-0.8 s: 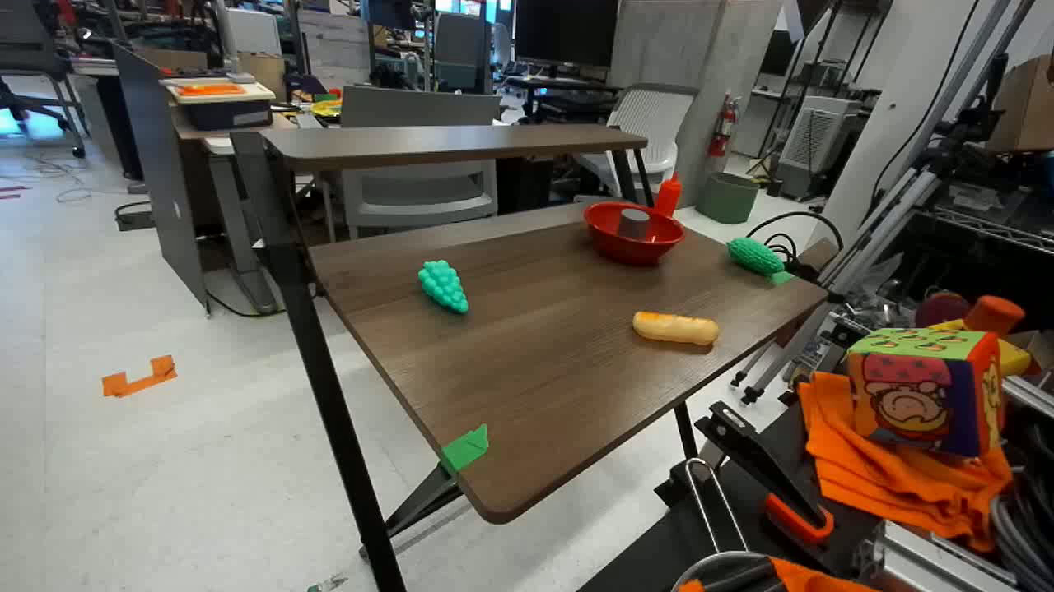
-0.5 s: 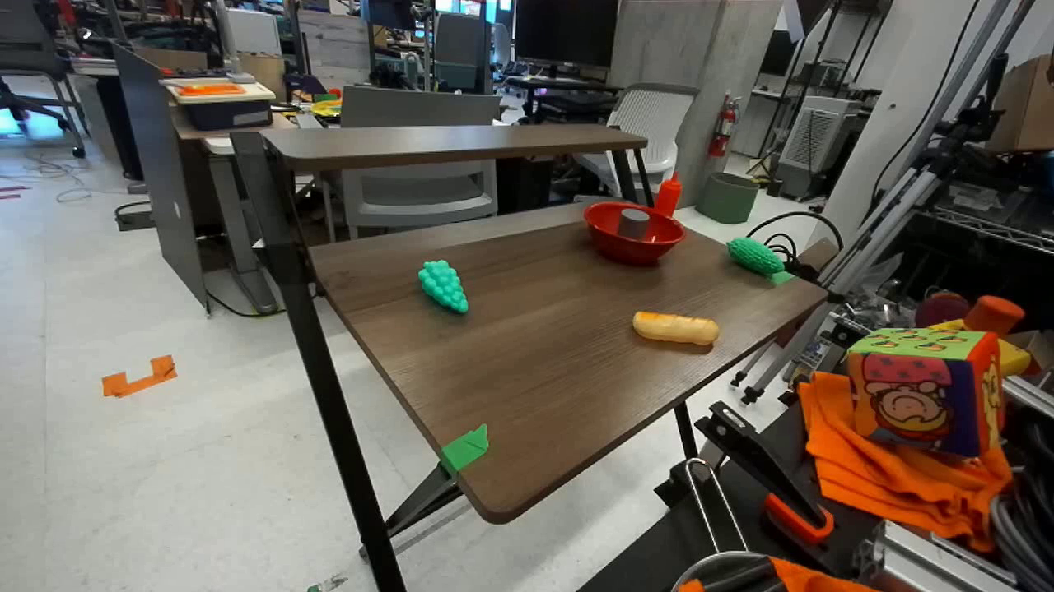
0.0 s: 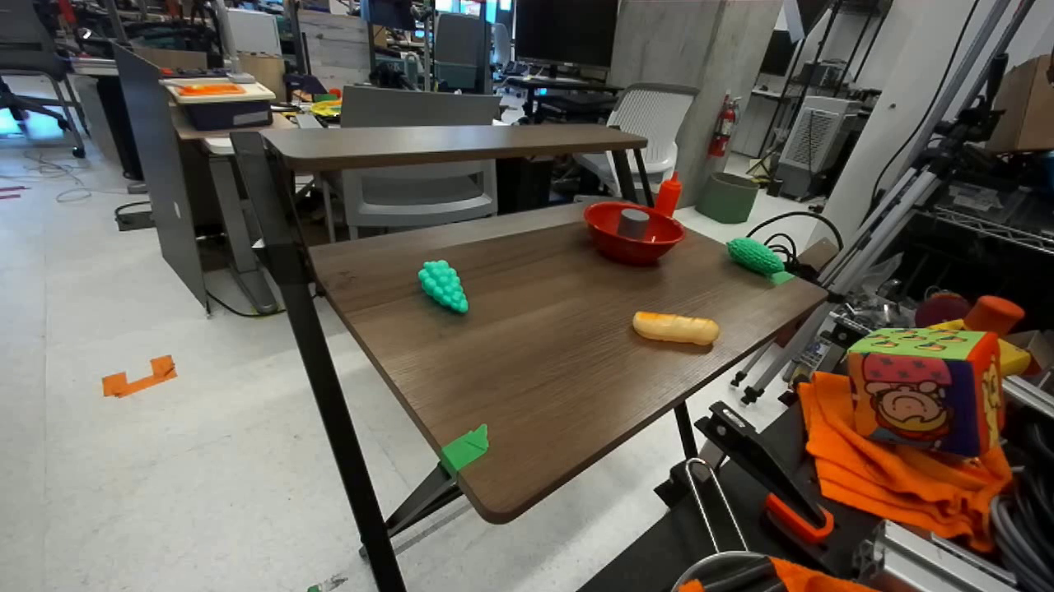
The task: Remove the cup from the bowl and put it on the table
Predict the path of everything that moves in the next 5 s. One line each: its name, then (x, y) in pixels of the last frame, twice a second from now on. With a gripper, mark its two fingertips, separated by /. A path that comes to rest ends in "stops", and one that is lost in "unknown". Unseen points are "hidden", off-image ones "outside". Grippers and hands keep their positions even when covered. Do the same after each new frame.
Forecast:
gray cup: (631, 232) (631, 232) (631, 232) (631, 232) (631, 232) (631, 232) (631, 232) (632, 231) (632, 230) (663, 229) (705, 226)
gripper: outside outside outside (709, 81)/(660, 64) (692, 132)/(646, 132) (682, 167)/(637, 171) (667, 193)/(624, 200) (650, 213)/(609, 222) (640, 226)/(617, 232) (642, 193)/(620, 197) (699, 157)/(678, 159)

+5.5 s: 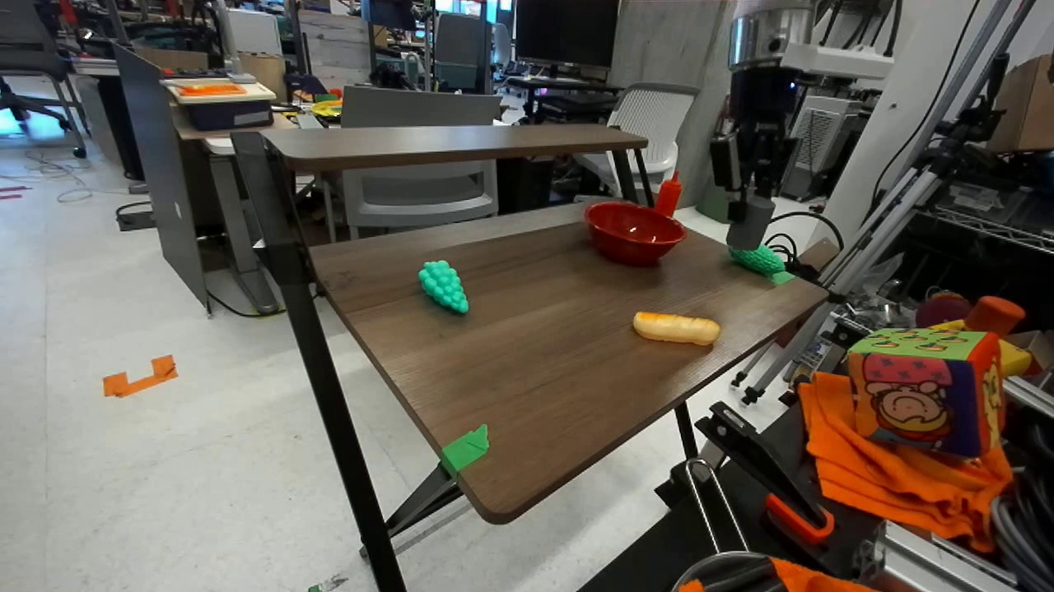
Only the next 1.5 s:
gray cup: (749, 224) (754, 271) stops
gripper: (759, 219)/(738, 222) (765, 270)/(743, 274) (775, 267)/(741, 273) (803, 232)/(755, 237)

